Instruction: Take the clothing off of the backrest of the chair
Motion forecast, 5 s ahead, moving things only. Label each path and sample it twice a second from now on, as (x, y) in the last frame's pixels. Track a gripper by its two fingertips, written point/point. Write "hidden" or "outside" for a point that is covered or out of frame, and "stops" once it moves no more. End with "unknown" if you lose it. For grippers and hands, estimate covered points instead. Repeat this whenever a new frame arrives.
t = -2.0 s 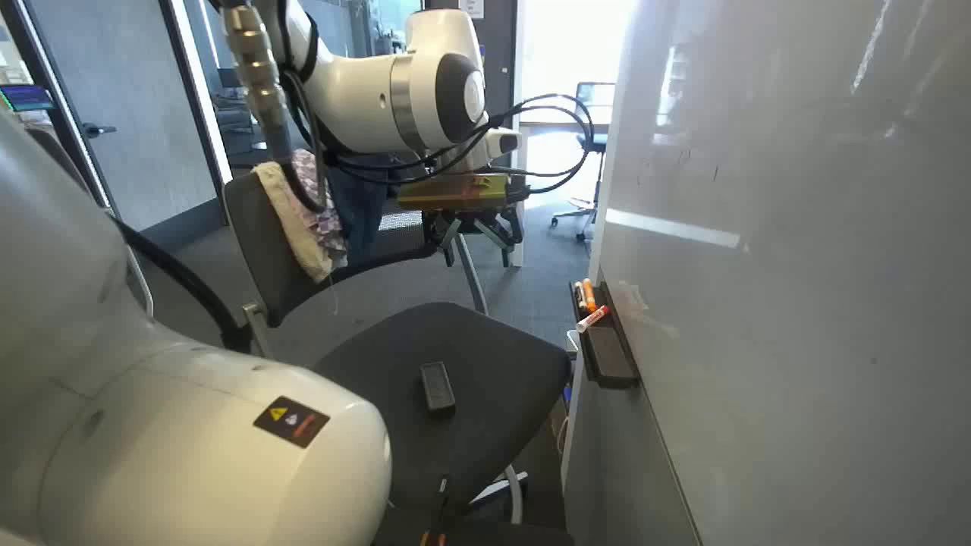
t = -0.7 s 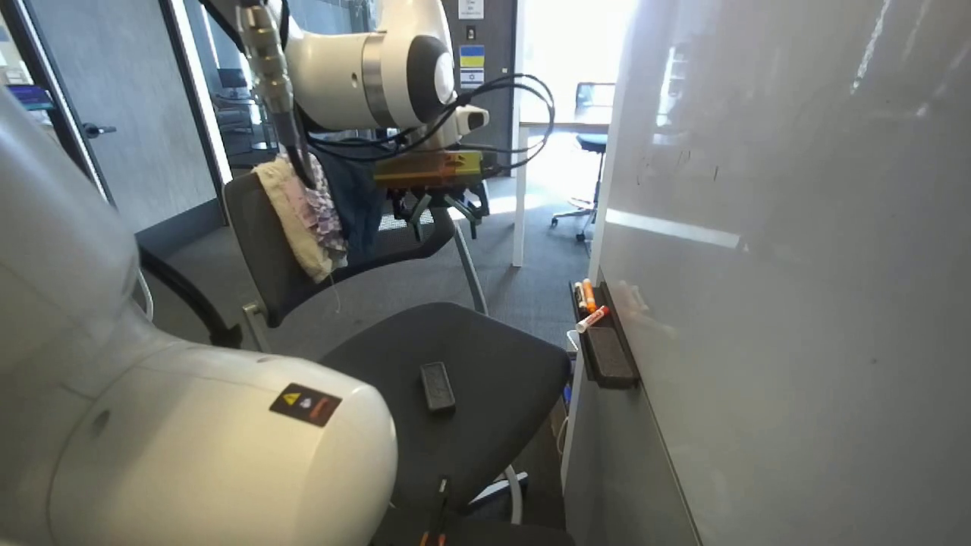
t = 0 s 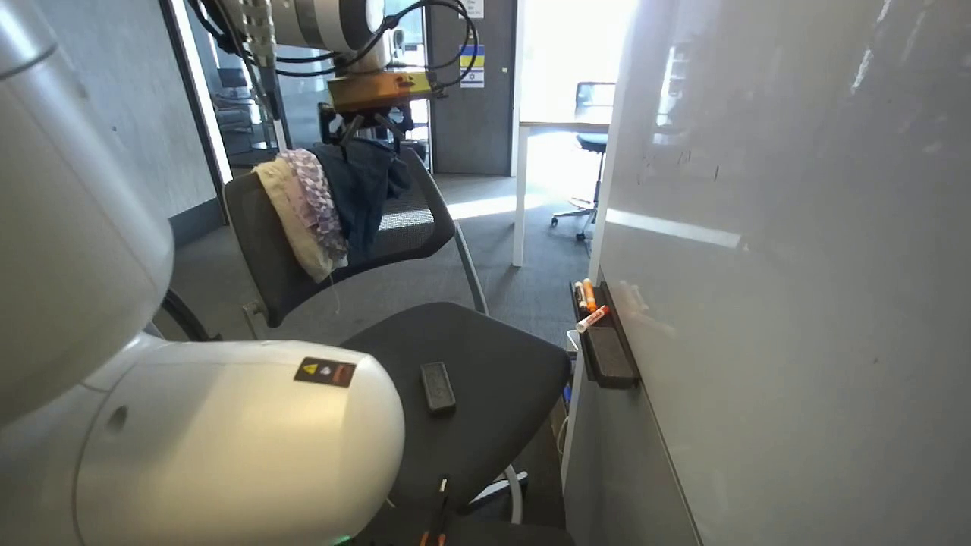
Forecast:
navy blue garment: (361, 197) (361, 197) (362, 197) (365, 195) (369, 194) (377, 194) (385, 193) stops
purple floral garment: (317, 203) (317, 203) (319, 203) (322, 204) (327, 206) (335, 205) (343, 197) (340, 196) (341, 197) stops
cream garment: (297, 221) (297, 221) (298, 221) (301, 220) (305, 218) (310, 215) (316, 212) stops
gripper: (398, 153)/(350, 162) (344, 153)/(304, 170) (326, 149)/(298, 175) (310, 149)/(288, 177) (318, 166)/(310, 178) (330, 177)/(328, 179) (375, 147)/(373, 149) (409, 142)/(401, 149) (381, 159)/(351, 175) (363, 154)/(325, 164) (366, 169)/(329, 180)

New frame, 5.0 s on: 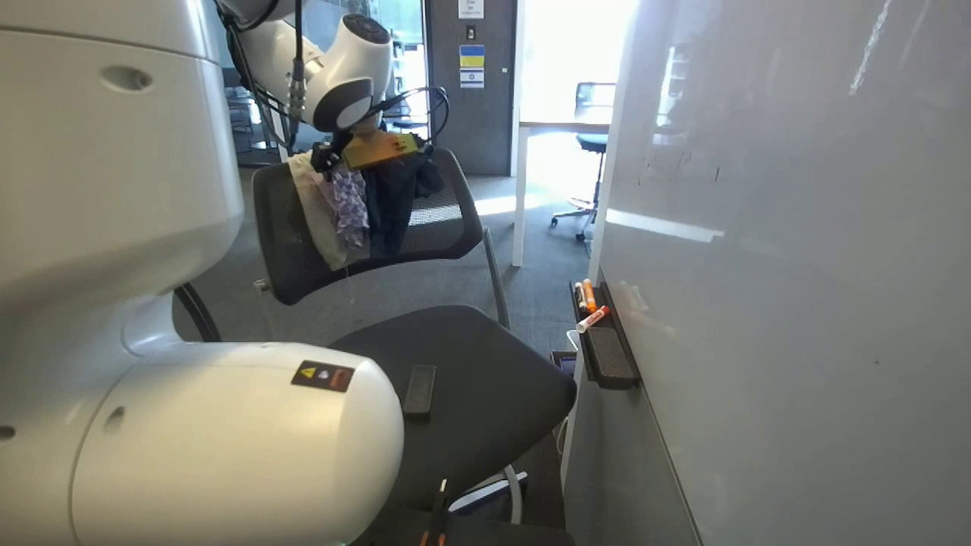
navy blue garment: (393, 193) (399, 193) (398, 190) (397, 188) (401, 178) (451, 184) (470, 215) (462, 217) (478, 210) (442, 255) (405, 290)
purple floral garment: (347, 200) (356, 204) (358, 198) (360, 191) (366, 179) (394, 171) (404, 170) (403, 169) (414, 191) (395, 262) (357, 284)
cream garment: (323, 211) (329, 209) (330, 209) (330, 208) (333, 208) (341, 206) stops
gripper: (366, 169)/(329, 180) (380, 177)/(345, 190) (373, 187)/(359, 192) (366, 182)/(362, 183) (377, 136)/(372, 137) (442, 127)/(437, 128) (466, 158)/(461, 159) (446, 133)/(441, 134) (468, 103)/(462, 105) (403, 162)/(398, 164) (383, 218)/(379, 219)

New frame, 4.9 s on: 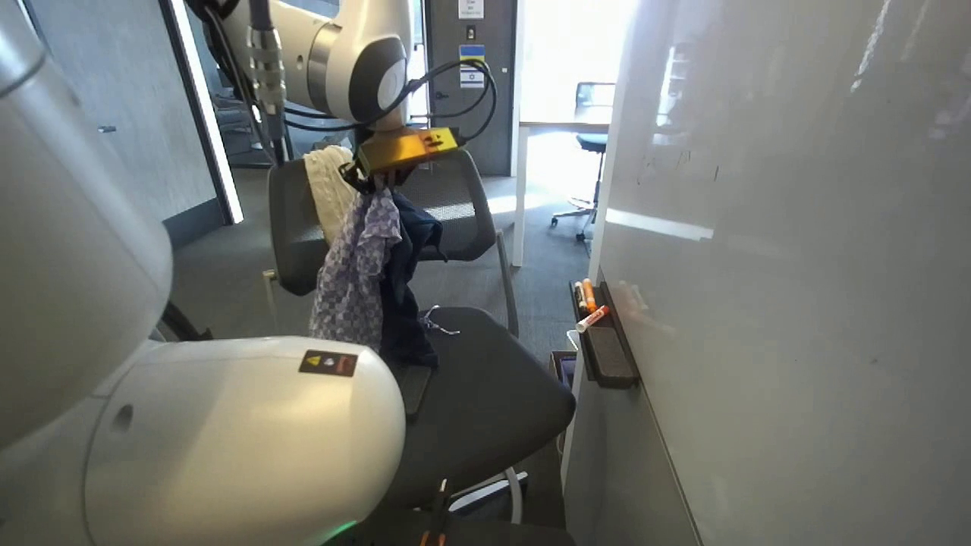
navy blue garment: (404, 282) (405, 310) (399, 331) (399, 340) stops
purple floral garment: (355, 278) (359, 301) (350, 322) stops
gripper: (384, 204)/(379, 205) (390, 257)/(385, 258) (371, 292)/(367, 293) (383, 302)/(366, 304) (407, 261)/(369, 266) (375, 202)/(335, 209) (348, 188)/(310, 199) (349, 186)/(313, 201) (355, 184)/(325, 199) (351, 191)/(341, 196) (353, 196)/(349, 198)

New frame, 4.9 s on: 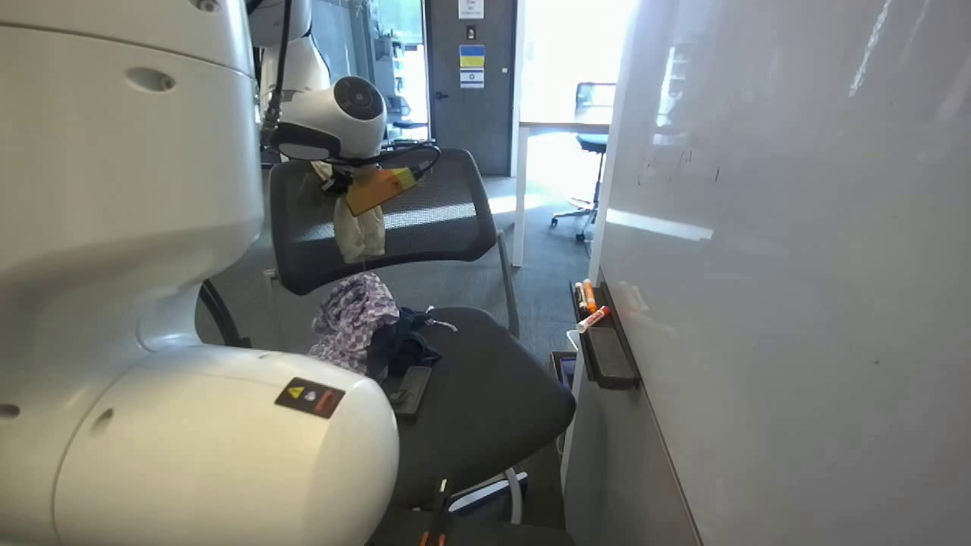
cream garment: (354, 208) (383, 225) (400, 263) (385, 281) (366, 295) (369, 309) (366, 317) (360, 333) stops
gripper: (351, 194)/(347, 196) (387, 209)/(382, 212) (417, 240)/(412, 243) (402, 245)/(398, 248) (359, 264)/(355, 266) (371, 288)/(359, 293) (391, 259)/(357, 270) (407, 219)/(367, 231) (376, 157)/(330, 168) (331, 129)/(283, 129) (328, 141)/(292, 140)

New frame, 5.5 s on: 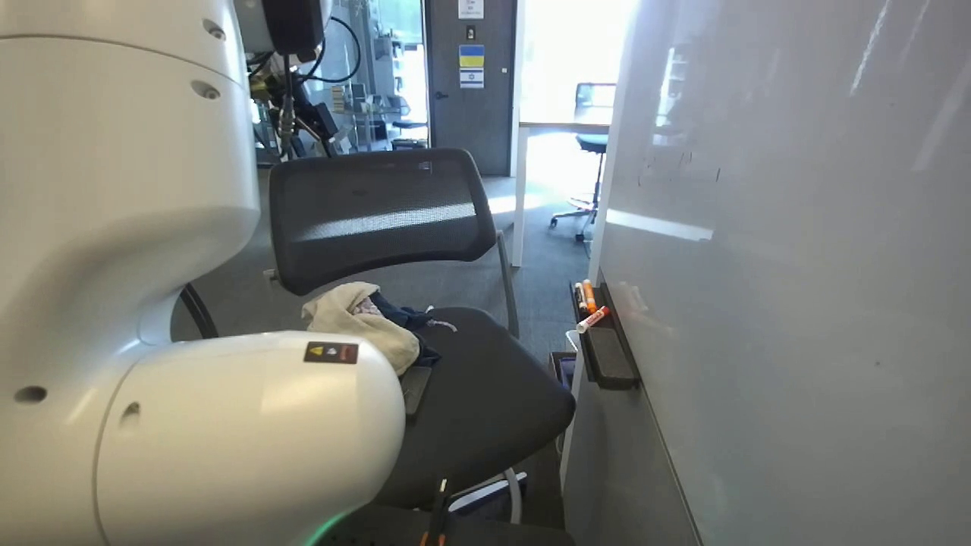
purple floral garment: (346, 340) (346, 340) (346, 340) (346, 341) (346, 345) (348, 351) (349, 356) stops
black mesh-back chair: (423, 334) (423, 334) (423, 334) (420, 334) (414, 334) (407, 334) stops
black whiteboard eraser: (410, 391) (410, 391) (411, 391) (415, 391) (422, 391) (431, 390) (436, 389) stops
gripper: (334, 155)/(306, 156) (333, 162)/(307, 163) (335, 177)/(318, 178) (323, 179)/(317, 180) (316, 182)/(309, 182) (299, 188)/(291, 188) (287, 194)/(278, 194) (285, 195)/(275, 194) (304, 204)/(270, 195) (303, 185)/(255, 172) (361, 151)/(307, 140)

